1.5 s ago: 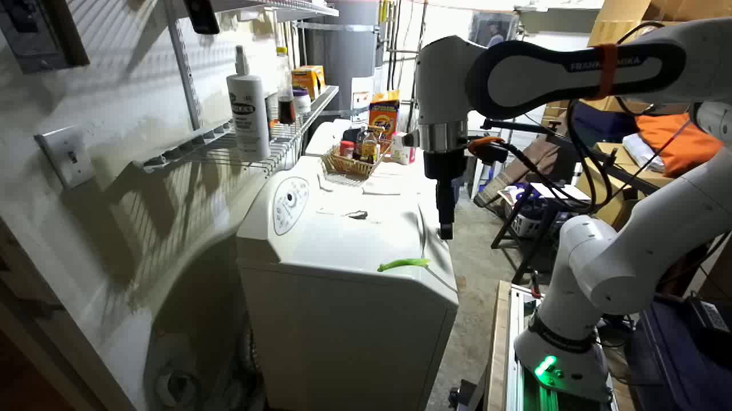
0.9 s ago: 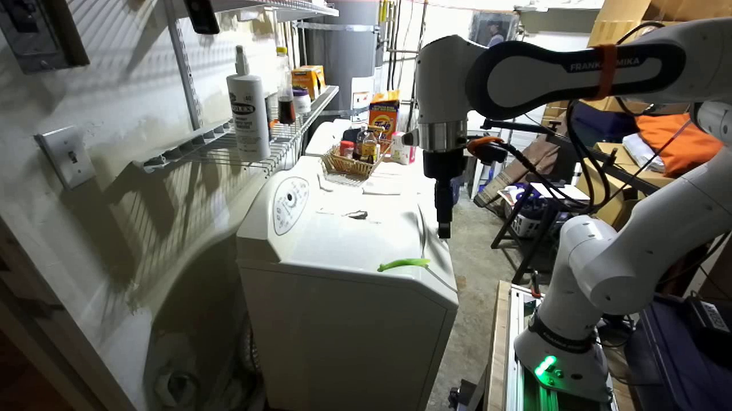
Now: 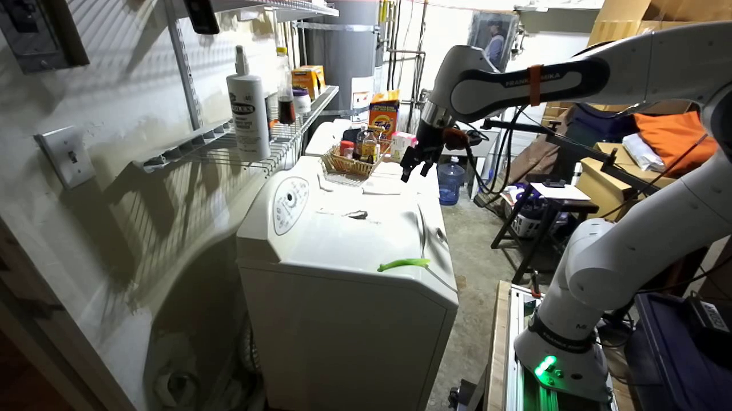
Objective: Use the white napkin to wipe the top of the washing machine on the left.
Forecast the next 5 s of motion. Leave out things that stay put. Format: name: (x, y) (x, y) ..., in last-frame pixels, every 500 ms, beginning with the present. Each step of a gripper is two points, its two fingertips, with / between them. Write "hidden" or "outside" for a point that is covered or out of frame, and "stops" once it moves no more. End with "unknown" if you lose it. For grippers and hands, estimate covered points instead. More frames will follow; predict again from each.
gripper: (422, 176)/(404, 181) (419, 171)/(400, 176) (417, 170)/(397, 174) (407, 168)/(387, 169) (399, 174)/(379, 174) (396, 175)/(377, 174) (396, 182)/(377, 182) (395, 186)/(377, 186) (392, 188)/(377, 189) (383, 188)/(377, 188) (372, 190)/(372, 190)

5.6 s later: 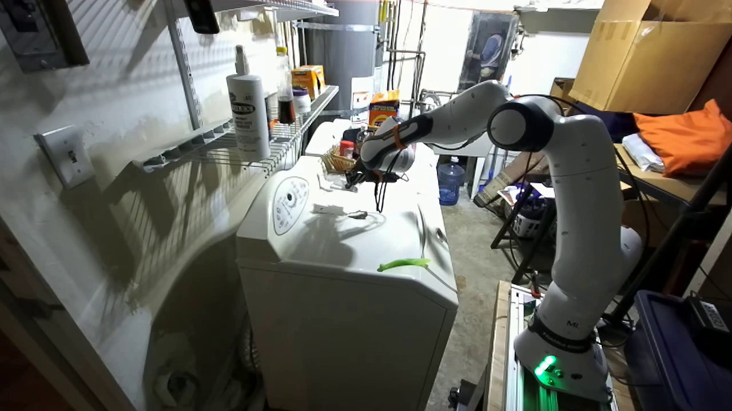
white napkin: (347, 187) (337, 187) (333, 188) (326, 187) (324, 187) (324, 189) (324, 190) (325, 190) (326, 191) (333, 196) (343, 201)
gripper: (349, 188)/(348, 188) (340, 189)/(339, 189) (334, 191)/(334, 191) (326, 186)/(326, 186) (323, 185)/(323, 186) (322, 186)/(321, 186) (322, 188)/(322, 188) (324, 189)/(324, 189) (326, 191)/(325, 191) (333, 195)/(332, 195) (345, 202)/(344, 203)

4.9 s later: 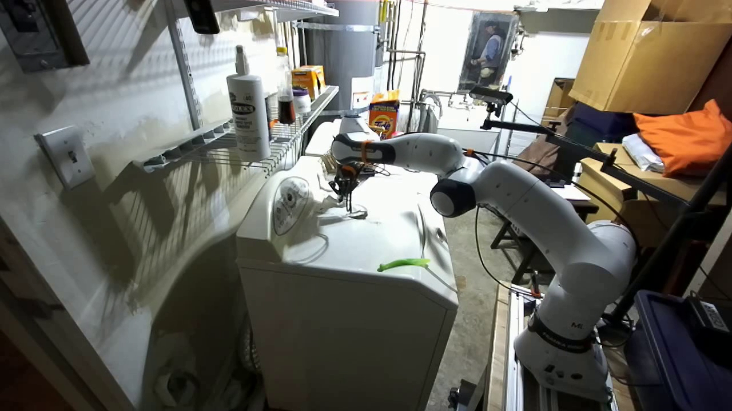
white napkin: (341, 201) (341, 199) (333, 194) (326, 191) stops
gripper: (343, 201)/(342, 202) (360, 211)/(359, 212) (345, 203)/(344, 203) (327, 184)/(327, 185) (326, 192)/(326, 192) (324, 192)/(323, 193) (322, 191)/(321, 191) (317, 184)/(317, 184) (320, 186)/(320, 186) (322, 191)/(322, 191) (323, 192)/(322, 192)

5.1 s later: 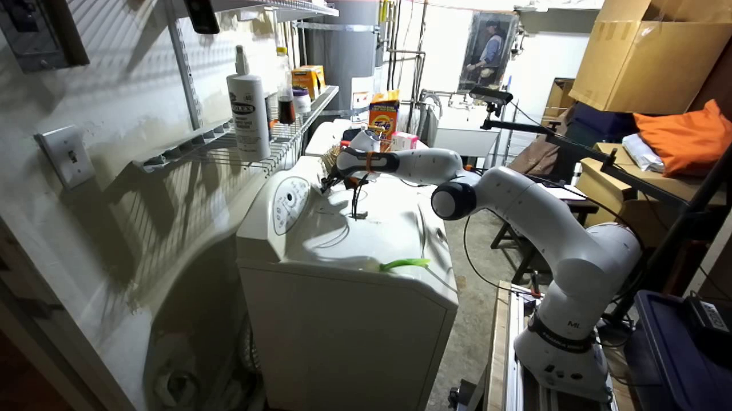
white napkin: (324, 192) (325, 194) (333, 196) (338, 200) (343, 204) (348, 208) (351, 211) (355, 214) (350, 214) (336, 210) (323, 206)
gripper: (323, 192)/(322, 192) (325, 194)/(324, 194) (333, 196)/(333, 196) (340, 202)/(339, 202) (346, 206)/(345, 206) (351, 210)/(350, 210) (356, 213)/(355, 213) (362, 218)/(361, 218) (361, 217)/(360, 217) (344, 210)/(344, 211) (327, 203)/(327, 203)

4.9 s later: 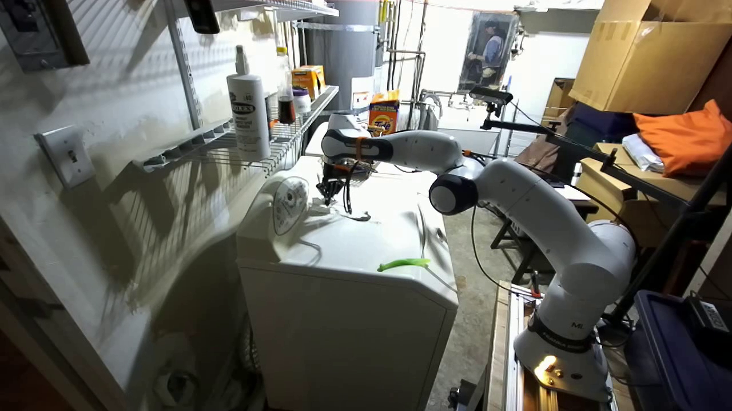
white napkin: (325, 207) (315, 202) (315, 202) (321, 205) (327, 208) (337, 211) (344, 213) (349, 214) (342, 214) (328, 208) (317, 207)
gripper: (330, 204)/(329, 205) (317, 199)/(317, 199) (315, 204)/(315, 204) (319, 205)/(318, 205) (330, 207)/(330, 207) (341, 211)/(340, 211) (352, 214)/(351, 214) (357, 216)/(356, 216) (347, 213)/(346, 213) (332, 205)/(331, 206) (319, 205)/(318, 205)

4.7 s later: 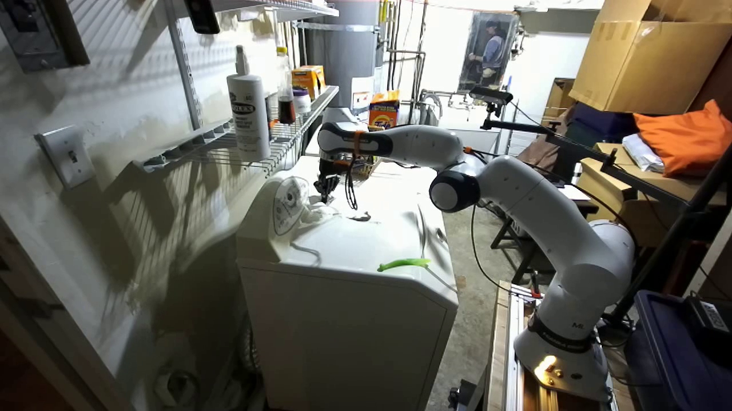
white napkin: (323, 205) (314, 207) (316, 209) (320, 211) (334, 214) (346, 215) (353, 217) (349, 219) (335, 212) (318, 209) (316, 210)
gripper: (326, 202)/(326, 202) (315, 208)/(315, 208) (314, 209)/(314, 209) (323, 210)/(322, 211) (338, 213)/(337, 213) (351, 216)/(351, 216) (361, 217)/(361, 218) (356, 219)/(355, 219) (339, 211)/(339, 211) (321, 205)/(320, 205) (311, 211)/(311, 212)

